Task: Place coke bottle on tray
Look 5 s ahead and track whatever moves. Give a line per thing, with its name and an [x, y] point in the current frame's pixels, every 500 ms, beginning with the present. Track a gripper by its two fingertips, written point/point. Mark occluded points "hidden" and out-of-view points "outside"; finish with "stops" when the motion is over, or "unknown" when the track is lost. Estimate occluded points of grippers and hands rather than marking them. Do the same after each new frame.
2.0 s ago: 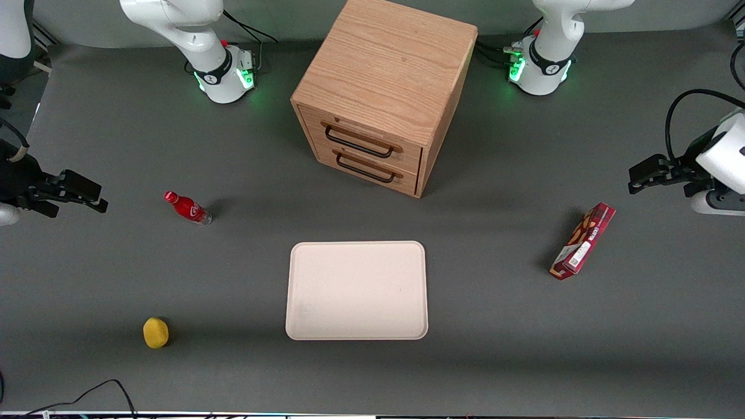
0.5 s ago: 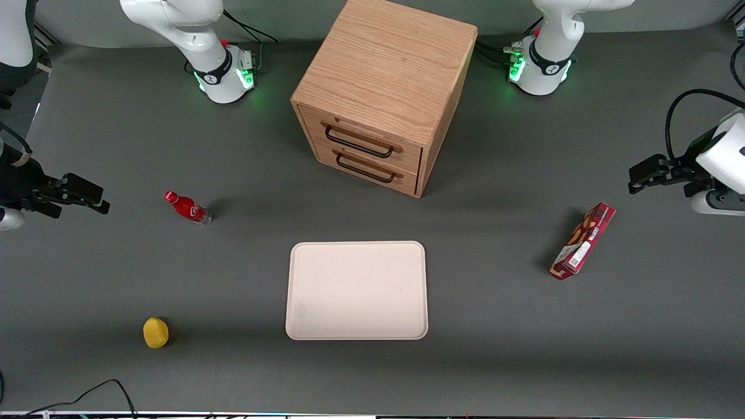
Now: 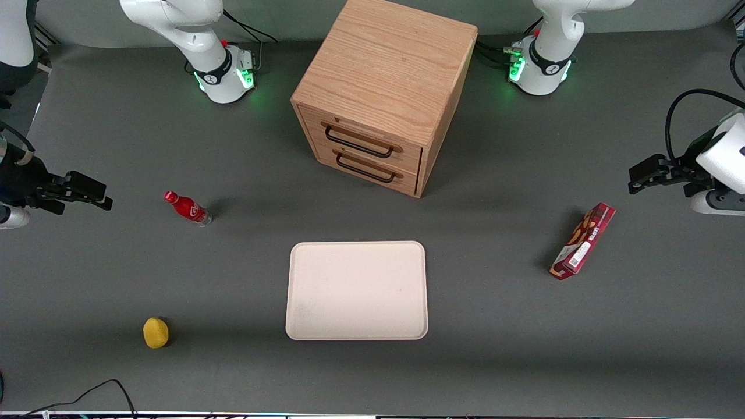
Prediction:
red coke bottle: [190, 208] [190, 208] [190, 208] [190, 208] [190, 208] [190, 208] [190, 208] [198, 216] [225, 239] [252, 263] [287, 290]
gripper: [66, 210]/[110, 206] [69, 210]/[113, 205] [105, 216]/[144, 213] [144, 206]/[178, 203] [155, 198]/[185, 195] [155, 200]/[181, 196] [164, 201]/[183, 199] [173, 200]/[184, 199] [197, 212]/[208, 211] [240, 257]/[252, 256] [274, 284]/[287, 283]

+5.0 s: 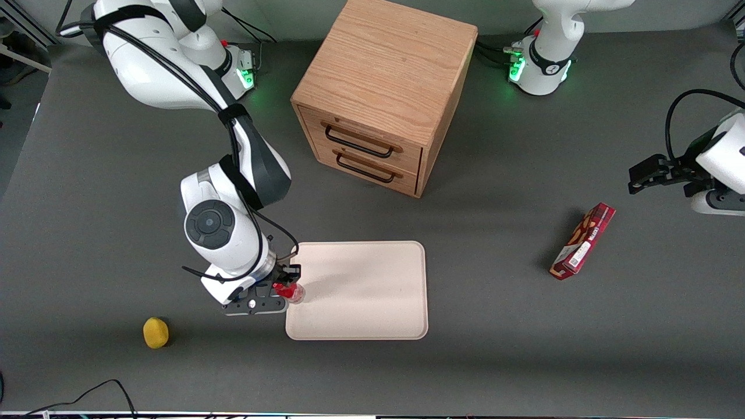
red coke bottle: [289, 291] [295, 298] stops
gripper: [274, 285]/[287, 284] [280, 291]/[293, 291] [284, 295]/[296, 294] [269, 297]/[304, 295] [228, 281]/[270, 281] [179, 258]/[224, 261] [102, 229]/[150, 230] [20, 188]/[72, 187] [25, 180]/[76, 178] [38, 180]/[87, 178] [48, 181]/[95, 177]

